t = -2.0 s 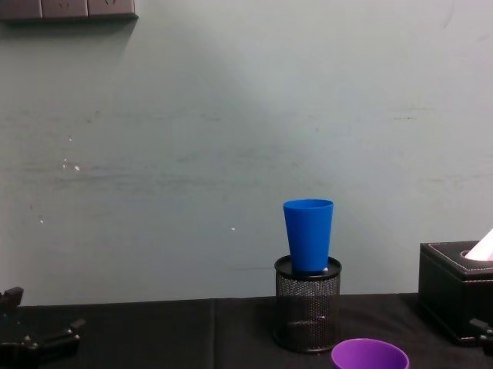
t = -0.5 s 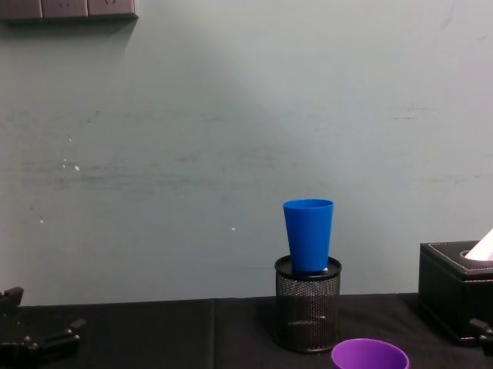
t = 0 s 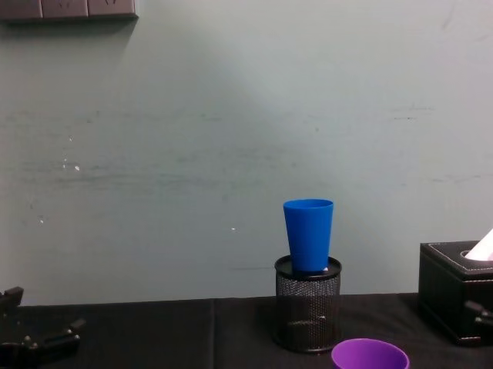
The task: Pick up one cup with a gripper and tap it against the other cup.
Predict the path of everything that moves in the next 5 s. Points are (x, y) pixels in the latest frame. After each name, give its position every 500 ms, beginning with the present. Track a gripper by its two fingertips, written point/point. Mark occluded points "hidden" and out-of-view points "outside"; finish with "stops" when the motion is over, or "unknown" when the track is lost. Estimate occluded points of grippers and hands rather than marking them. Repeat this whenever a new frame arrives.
purple plastic cup: (370, 357) (370, 357) (370, 357) (370, 357) (370, 357) (370, 357) (370, 357) (369, 352) (368, 330) (368, 290) (367, 278)
robot's right gripper: (470, 307)/outside (476, 317)/outside outside/(476, 365) outside/(418, 367) outside/(391, 354) outside/(373, 350) outside/(369, 353) outside/(367, 355) (333, 312)/(364, 287) (334, 265)/(364, 245) (332, 257)/(362, 238)

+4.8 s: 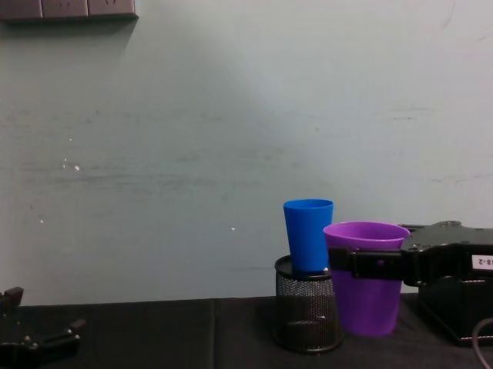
purple plastic cup: (367, 278) (367, 279) (367, 279) (367, 279) (367, 279) (367, 279) (365, 279) (354, 277) (344, 275) (328, 265) (316, 255)
robot's right gripper: (332, 256)/(362, 238) (332, 258)/(362, 239) (332, 258)/(363, 239) (332, 258)/(363, 239) (332, 258)/(363, 239) (332, 258)/(362, 239) (332, 258)/(362, 239) (332, 258)/(362, 239) (313, 255)/(344, 238) (298, 247)/(328, 234) (286, 236)/(316, 226)

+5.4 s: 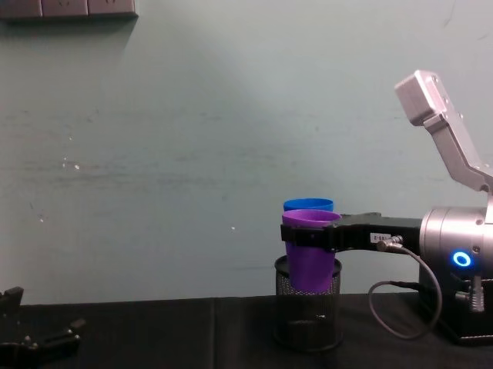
purple plastic cup: (311, 250) (314, 242) stops
robot's right gripper: (285, 231)/(315, 222) (289, 224)/(319, 216) stops

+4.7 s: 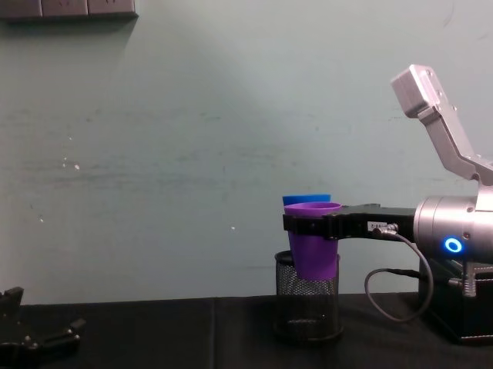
purple plastic cup: (314, 240) (314, 240) (317, 245) (320, 250) (325, 260) (341, 295) (357, 329) (366, 350) (365, 354) (365, 358) (364, 358)
robot's right gripper: (287, 222)/(317, 213) (287, 222)/(317, 213) (287, 222)/(317, 213) (287, 227)/(317, 218) (296, 234)/(327, 223) (312, 284)/(344, 265) (330, 337)/(363, 316) (330, 364)/(362, 341) (329, 367)/(361, 344) outside/(368, 340) (325, 359)/(370, 327)

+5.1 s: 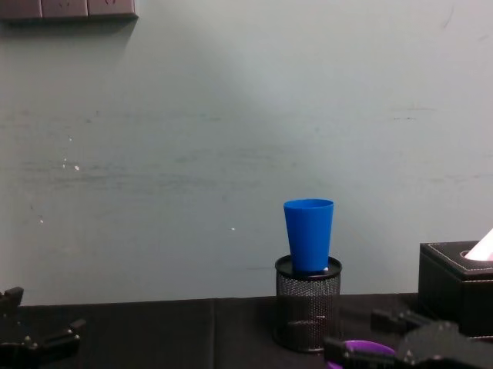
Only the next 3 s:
robot's right gripper: (327, 339)/(372, 309) (366, 262)/(421, 244) (429, 304)/outside stops

